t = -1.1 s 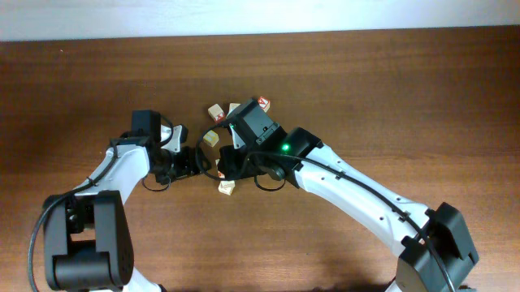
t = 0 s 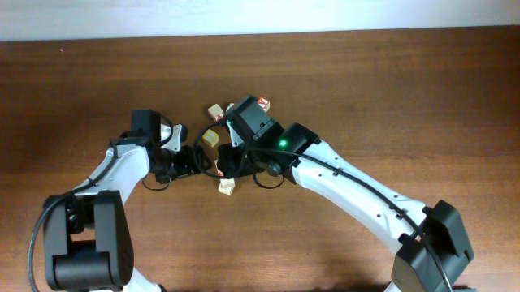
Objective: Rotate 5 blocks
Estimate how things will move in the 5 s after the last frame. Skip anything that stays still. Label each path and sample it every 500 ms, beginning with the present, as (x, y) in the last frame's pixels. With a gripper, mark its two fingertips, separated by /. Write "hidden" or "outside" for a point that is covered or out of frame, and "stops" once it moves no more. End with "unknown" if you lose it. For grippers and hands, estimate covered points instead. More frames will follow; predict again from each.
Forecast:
robot's left gripper: (183, 171)/(209, 164) (179, 169)/(206, 162) (133, 127)/(166, 118) (102, 130)/(151, 125) (102, 134)/(152, 129) (102, 134)/(152, 129) (102, 134)/(152, 129) (102, 134)/(152, 129) (102, 134)/(152, 129) (97, 156)/(148, 151) (117, 178)/(164, 181)
robot's right gripper: (218, 166)/(224, 165) (220, 153)/(226, 152) (287, 115)/(307, 112) (402, 143)/(463, 144) (438, 171)/(503, 173) (430, 168)/(494, 170) (379, 169)/(426, 167) (367, 176)/(410, 173) stops

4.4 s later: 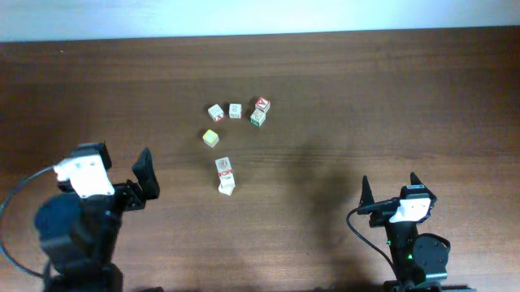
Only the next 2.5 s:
robot's left gripper: (98, 155)/(149, 149) (116, 176)/(164, 178) (116, 185)/(163, 185) stops

